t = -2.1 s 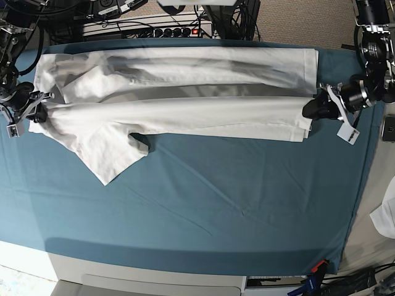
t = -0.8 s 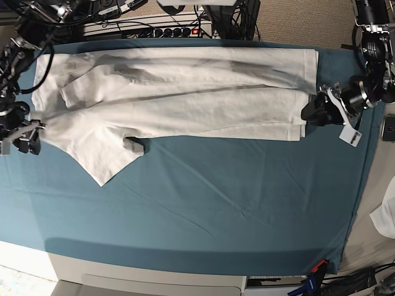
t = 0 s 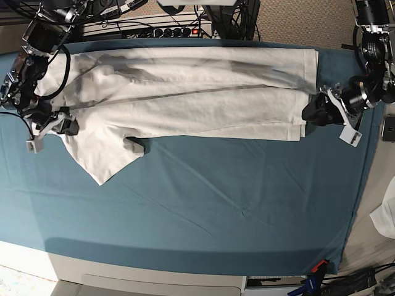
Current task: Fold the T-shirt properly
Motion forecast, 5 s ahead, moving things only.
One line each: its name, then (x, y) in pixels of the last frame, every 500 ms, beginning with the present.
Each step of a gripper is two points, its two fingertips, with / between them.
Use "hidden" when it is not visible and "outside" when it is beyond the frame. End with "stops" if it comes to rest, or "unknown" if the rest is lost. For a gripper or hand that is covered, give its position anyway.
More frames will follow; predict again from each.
white T-shirt: (167, 99) (167, 99) (167, 99) (167, 98) (169, 96) (171, 94) stops
robot's left gripper: (311, 124)/(302, 119) (311, 123)/(302, 119) (312, 125)/(303, 120) (311, 125)/(302, 120) (310, 124)/(301, 120) (310, 124)/(301, 120) (310, 124)/(301, 120) (310, 124)/(301, 120) (310, 124)/(301, 120) (312, 125)/(303, 120) (343, 102)/(334, 101)
robot's right gripper: (75, 134)/(67, 133) (63, 132)/(52, 133) (69, 170)/(59, 167) (105, 180)/(93, 177) (105, 174)/(104, 173) (99, 160)/(97, 161) (122, 107)/(120, 108) (134, 93)/(132, 94) (149, 79)/(137, 85) (143, 101)/(129, 109) (62, 104)/(48, 102)

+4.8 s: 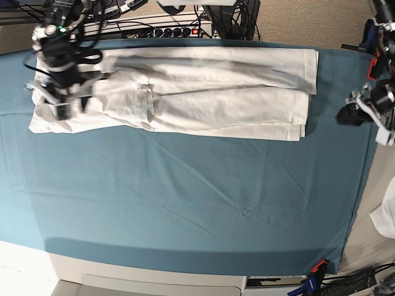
white T-shirt: (172, 92) (172, 92) (172, 92) (172, 92) (171, 92) (169, 91) (160, 91) (141, 91) (133, 91) (131, 92) (129, 93)
robot's left gripper: (346, 126)/(337, 125) (335, 98)/(327, 97) (335, 97)/(329, 99) (305, 99)/(299, 100) (303, 100)/(297, 100) (299, 100)/(298, 100) (272, 100)/(271, 99) (188, 91)/(186, 90) (146, 88)/(145, 86) (149, 107)/(148, 106) (134, 105)/(133, 103)
robot's right gripper: (86, 108)/(71, 110) (59, 100)/(47, 96) (63, 102)/(52, 97) (63, 102)/(52, 97) (63, 102)/(52, 98) (63, 102)/(52, 98) (57, 103)/(46, 98) (52, 100)/(41, 95) (52, 100)/(41, 95) (52, 100)/(41, 95) (55, 100)/(44, 94)

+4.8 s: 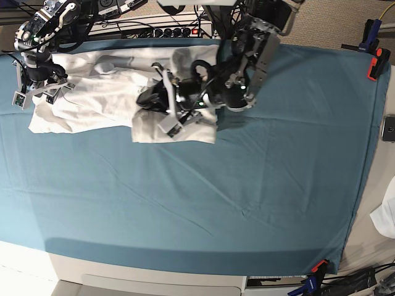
robot's left gripper: (140, 105)/(139, 104) (129, 100)/(128, 98) (118, 98)/(117, 97) (127, 114)/(122, 108) (179, 92)/(178, 92) (153, 83)/(153, 83) (121, 61)/(121, 61) (175, 81)/(174, 81) (170, 75)/(168, 73) stops
robot's right gripper: (55, 99)/(44, 94) (55, 100)/(44, 94) (55, 100)/(44, 94) (55, 100)/(44, 94) (55, 100)/(44, 95) (55, 100)/(44, 95) (52, 100)/(41, 96) outside outside (5, 108)/(7, 98) (25, 100)/(25, 90)

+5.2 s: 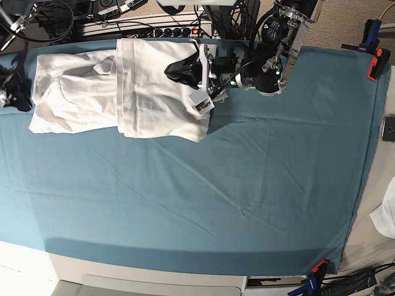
white T-shirt: (127, 91) (128, 91) (130, 91) (137, 90) (147, 90) (157, 91) (160, 92) stops
robot's left gripper: (168, 75)/(166, 73) (168, 75)/(167, 73) (169, 76)/(168, 73) (196, 99)/(194, 97) (198, 98)/(196, 96) (211, 95)/(209, 93) (212, 95)/(210, 93) (212, 97)/(210, 95) (228, 111)/(220, 102) (210, 73)/(210, 73) (174, 59)/(174, 58)
robot's right gripper: (31, 109)/(30, 100) (45, 118)/(44, 110) (41, 121)/(42, 120) (55, 115)/(55, 115) (108, 96)/(107, 96) (155, 100)/(153, 101) (182, 113)/(180, 114) (210, 107)/(199, 114) (190, 126)/(176, 134) (92, 129)/(91, 129) (98, 121)/(98, 121)

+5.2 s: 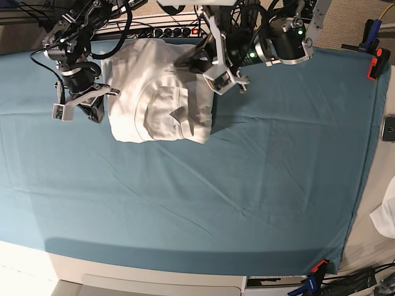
robot's left gripper: (176, 65)/(176, 64) (168, 69)/(168, 68) (141, 57)/(141, 56) (154, 60)/(153, 59) (187, 64)/(187, 64) (198, 93)/(198, 92) (192, 112)/(192, 111) (159, 115)/(159, 114) (154, 121)/(153, 120) (167, 119)/(166, 119) (191, 134)/(190, 134)
robot's right gripper: (102, 120)/(102, 120) (118, 121)/(118, 121) (124, 122)/(123, 122) (124, 122)/(123, 122) (110, 121)/(109, 121) (104, 132)/(104, 132) (122, 96)/(121, 96) (123, 95)/(123, 95) (128, 91)/(128, 91) stops

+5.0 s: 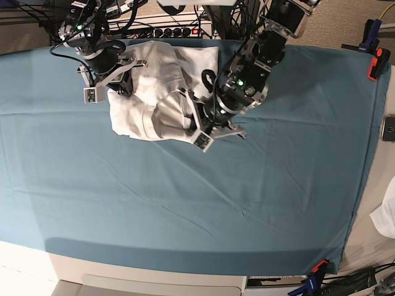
white T-shirt: (162, 92) (162, 91) (162, 91) (162, 91) (162, 91) (162, 90) (162, 91) (164, 93) (171, 97) (186, 109) (199, 118)
robot's left gripper: (191, 134)/(190, 134) (219, 146)/(218, 146) (281, 144)/(269, 140) (268, 100)/(256, 96) (234, 81)/(222, 76) (215, 62)/(204, 56) (210, 54)/(208, 53) (216, 82)/(214, 81) (227, 110)/(225, 109) (232, 139)/(230, 138) (233, 162)/(231, 161)
robot's right gripper: (131, 90)/(130, 90) (129, 89)/(124, 89) (100, 120)/(90, 121) (103, 133)/(90, 130) (117, 136)/(106, 135) (118, 135)/(108, 135) (113, 136)/(113, 136) (119, 128)/(119, 128) (117, 98)/(116, 98) (143, 73)/(143, 73) (150, 64)/(150, 64)

